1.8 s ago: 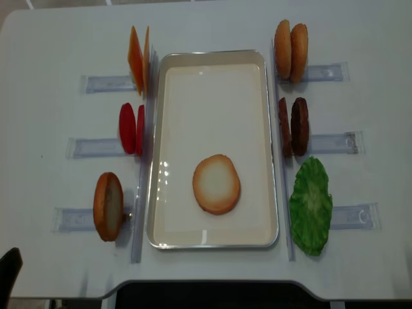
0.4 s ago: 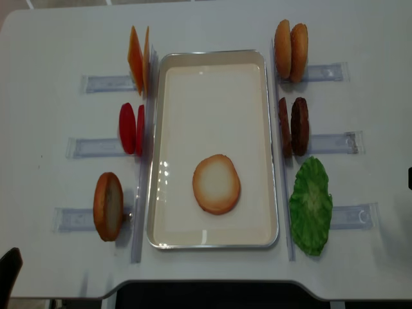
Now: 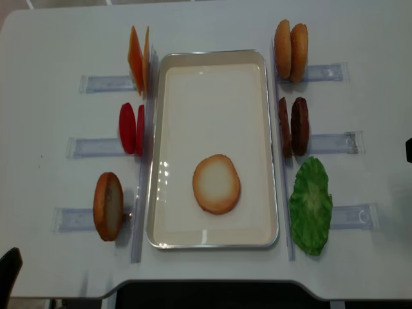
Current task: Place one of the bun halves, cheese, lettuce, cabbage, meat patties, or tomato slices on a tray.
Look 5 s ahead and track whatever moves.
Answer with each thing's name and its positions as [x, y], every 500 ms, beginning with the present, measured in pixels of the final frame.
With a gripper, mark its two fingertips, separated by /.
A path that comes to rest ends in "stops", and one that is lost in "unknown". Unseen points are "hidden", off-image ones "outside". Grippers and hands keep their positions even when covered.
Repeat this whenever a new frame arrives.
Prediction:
round green lettuce leaf: [313, 203] [313, 203] [313, 203] [313, 203] [313, 203] [313, 203] [313, 203] [313, 203] [313, 203] [310, 194] [262, 174]
left gripper: [17, 248]/[0, 248] [17, 248]/[0, 248] [17, 248]/[0, 248] [17, 248]/[0, 248] [16, 248]/[0, 248] [13, 248]/[0, 248] [8, 247]/[0, 247] [4, 247]/[0, 247] stops
right gripper: outside outside outside [328, 195]/[313, 187] [316, 192]/[304, 185] [314, 192]/[302, 186] [316, 196]/[304, 190] [314, 197]/[304, 192] [315, 195]/[309, 191] [317, 180]/[312, 177] [273, 159]/[268, 155]

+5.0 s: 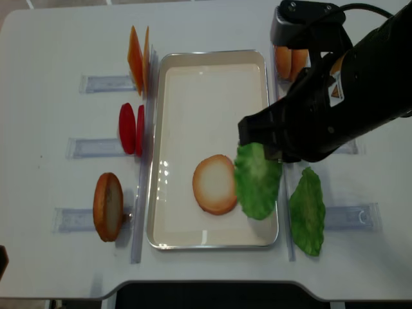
round green lettuce leaf: [257, 173] [207, 177] [188, 171] [192, 166] [195, 170] [198, 171] [202, 175] [206, 177] [207, 177] [210, 178] [214, 179]
right gripper: [269, 157]/[264, 153] [215, 166]/[210, 161] [194, 160]/[189, 156] [198, 156]/[193, 152] [200, 160]/[196, 156] [203, 161]/[198, 157] [210, 163]/[205, 159] [216, 164]/[211, 160] [218, 163]/[213, 159] [220, 162]/[214, 156] [223, 160]/[213, 150]

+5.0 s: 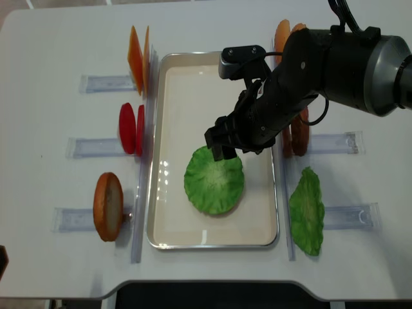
right gripper: [223, 160]/[213, 149] [232, 151]/[221, 141] [254, 121]/[243, 110] [297, 93]/[285, 82] outside outside outside outside outside outside outside

